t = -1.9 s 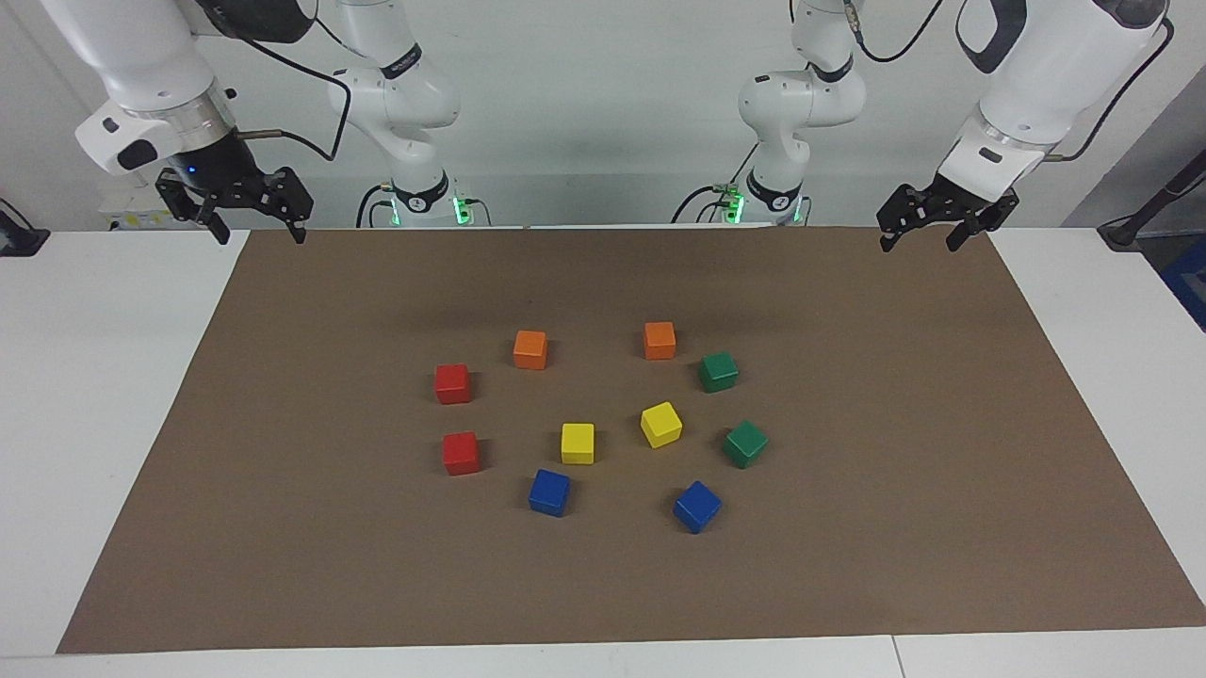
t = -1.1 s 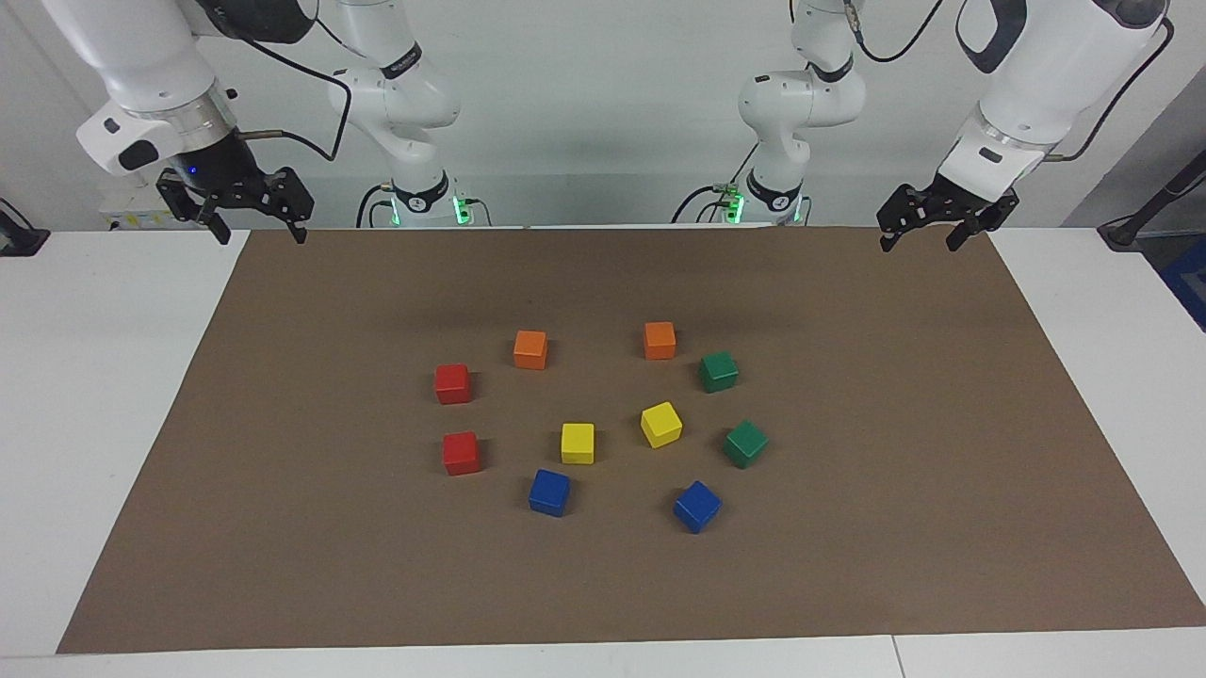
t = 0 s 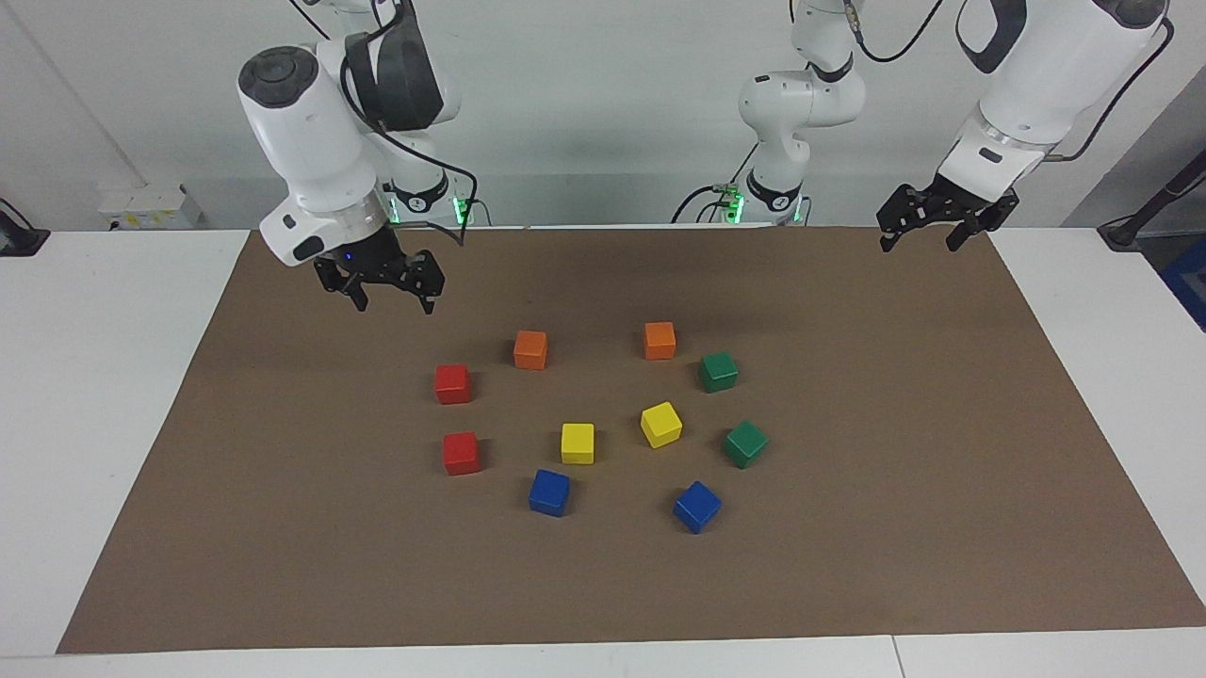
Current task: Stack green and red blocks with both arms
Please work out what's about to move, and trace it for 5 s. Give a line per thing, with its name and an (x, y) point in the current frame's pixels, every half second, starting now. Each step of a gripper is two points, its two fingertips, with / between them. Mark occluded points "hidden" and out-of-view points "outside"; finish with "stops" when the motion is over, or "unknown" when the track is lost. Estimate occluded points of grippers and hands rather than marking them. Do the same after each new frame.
robot's left gripper: (890, 245)/(951, 244) (890, 245)/(951, 244) (890, 245)/(951, 244) (890, 245)/(951, 244) (890, 245)/(951, 244) (890, 245)/(951, 244) (890, 246)/(951, 244) (828, 298)/(883, 289) (761, 358)/(809, 345) (717, 379)/(762, 364) (699, 385)/(741, 369)
robot's right gripper: (368, 311)/(429, 314) (391, 333)/(447, 338) (401, 345)/(456, 348) (414, 352)/(469, 353) (414, 366)/(467, 367) (418, 371)/(470, 373) (420, 375)/(472, 376) (420, 371)/(470, 371) (420, 375)/(470, 375) (429, 381)/(478, 380) (439, 385)/(469, 384)

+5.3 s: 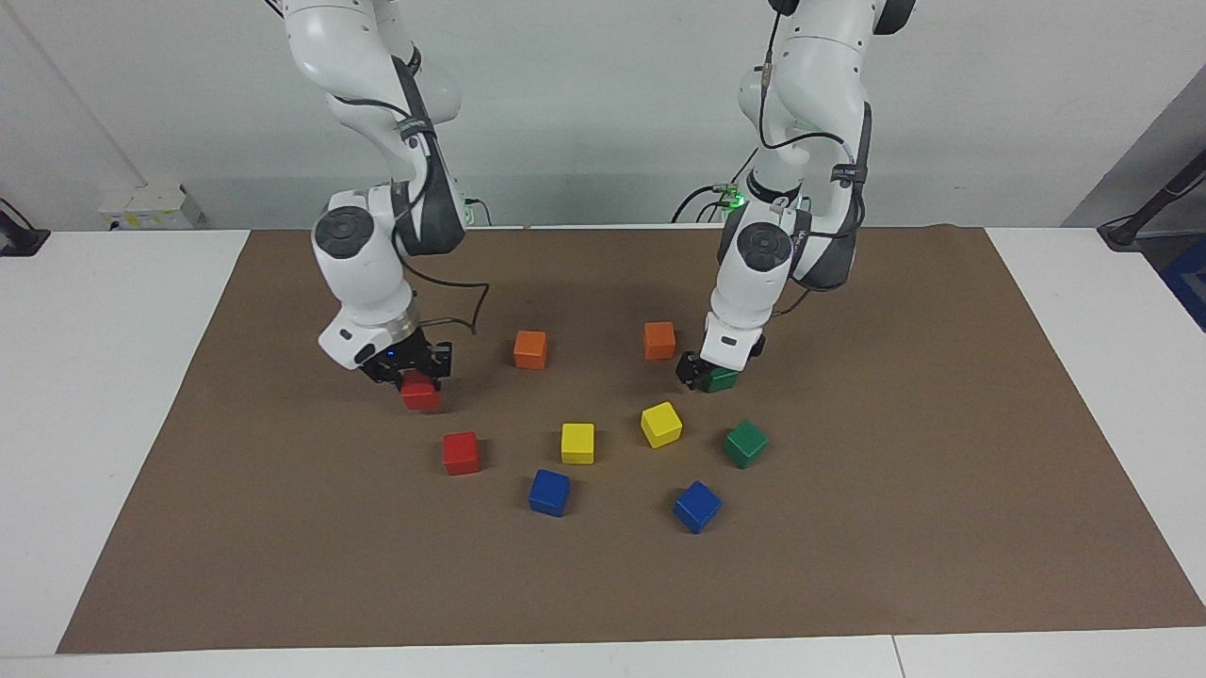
red cube: (418, 392) (320, 401) (324, 412) (328, 416) stops
green cube: (718, 371) (718, 371) (742, 365) (886, 377) (901, 380) (891, 399) (879, 397) stops
robot's left gripper: (693, 386)/(734, 370) (695, 387)/(734, 372) (730, 378)/(755, 368) (866, 383)/(893, 379) (879, 395)/(908, 395) (872, 402)/(901, 402) (863, 401)/(891, 402) (860, 402)/(889, 403) (856, 404)/(905, 403) (833, 417)/(879, 403) (768, 440)/(809, 416)
robot's right gripper: (402, 391)/(433, 388) (304, 400)/(337, 396) (307, 410)/(339, 407) (311, 415)/(343, 412) (315, 421)/(346, 418) (301, 420)/(356, 414) (349, 413)/(409, 405) (405, 422)/(463, 419) (428, 447)/(485, 442) (432, 452)/(487, 448) (431, 455)/(472, 453)

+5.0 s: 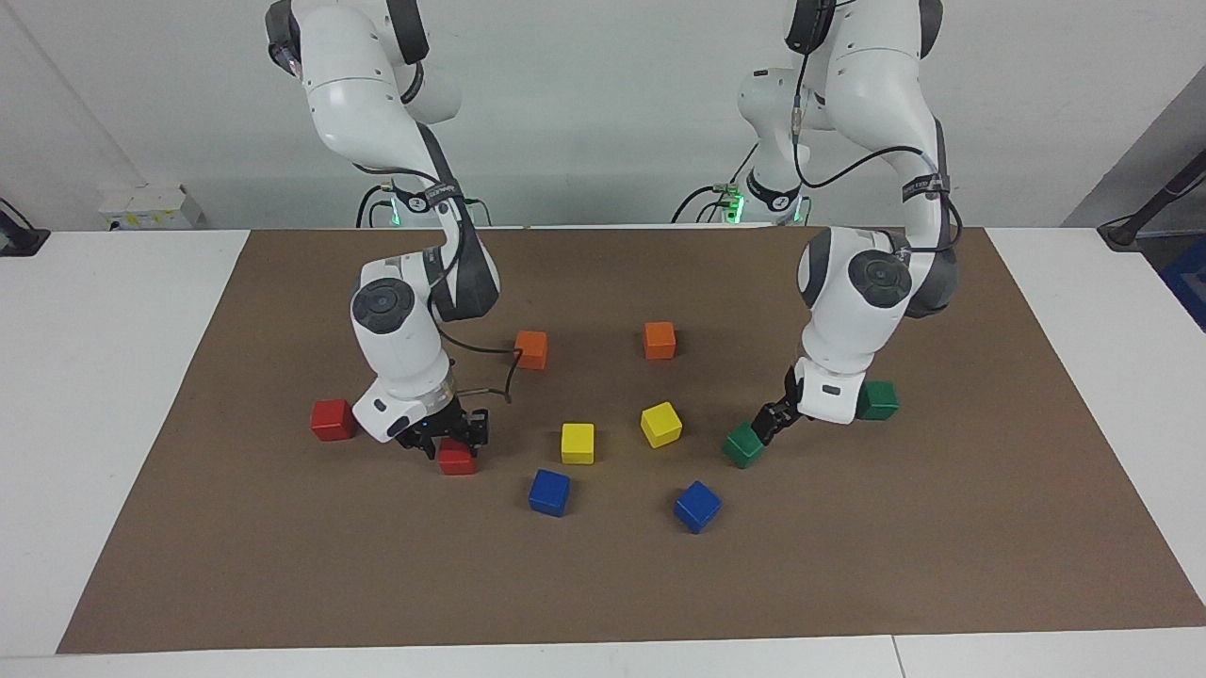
red cube: (456, 454) (422, 431) (284, 401) (301, 407) (317, 407) stops
green cube: (744, 444) (744, 444) (744, 444) (744, 444) (744, 444) (750, 443) (834, 402) (910, 380) (905, 384) (895, 386) (893, 386)
robot's left gripper: (768, 440)/(809, 416) (748, 452)/(787, 424) (734, 455)/(770, 426) (732, 458)/(766, 427) (733, 459)/(764, 430) (742, 453)/(762, 435) (824, 405)/(852, 394) (891, 384)/(922, 381) (886, 387)/(917, 387) (878, 388)/(908, 388) (877, 389)/(906, 390)
robot's right gripper: (431, 455)/(472, 453) (405, 433)/(438, 432) (271, 402)/(307, 399) (289, 408)/(323, 404) (301, 410)/(335, 407) stops

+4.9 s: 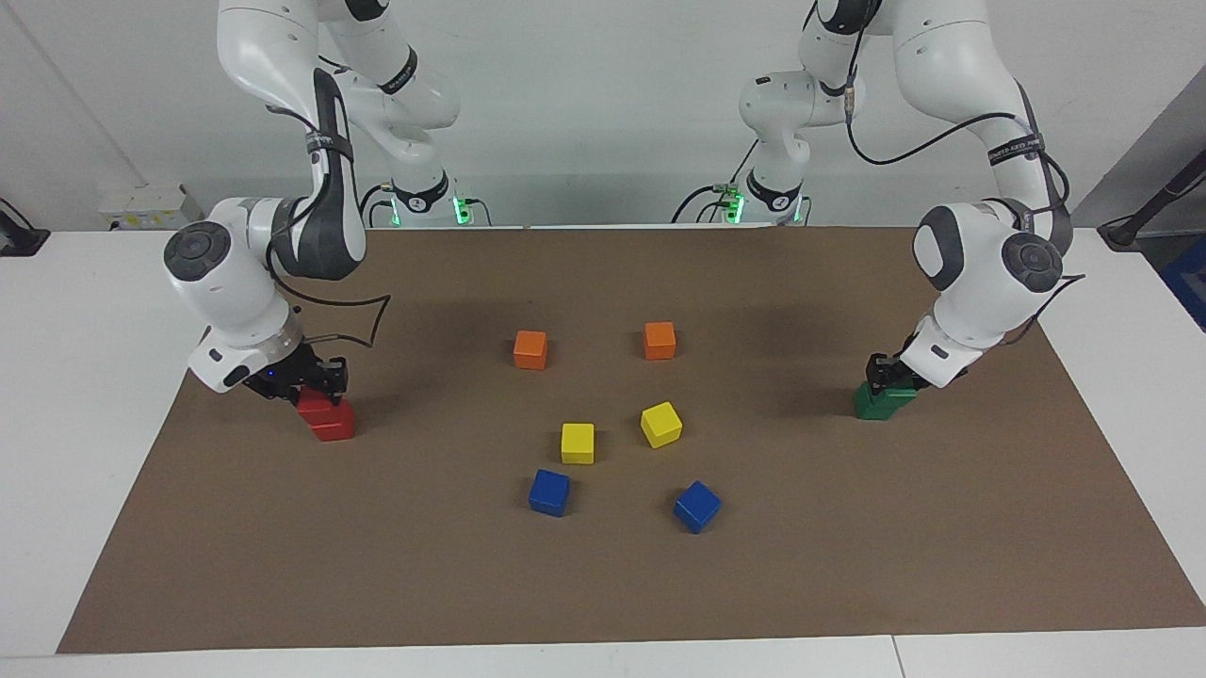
robot's left gripper: (877, 389)/(907, 390) (876, 390)/(906, 390) (869, 386)/(921, 386) (909, 343)/(964, 342) (929, 293)/(987, 290) (903, 263)/(968, 265) (894, 267)/(957, 266) (899, 253)/(963, 251) (913, 253)/(976, 250) stops
robot's right gripper: (301, 404)/(334, 401) (303, 406)/(336, 403) (303, 406)/(336, 403) (300, 406)/(339, 403) (289, 404)/(346, 399) (275, 387)/(336, 382) (250, 292)/(321, 287) (263, 262)/(333, 255) (253, 263)/(323, 257) stops

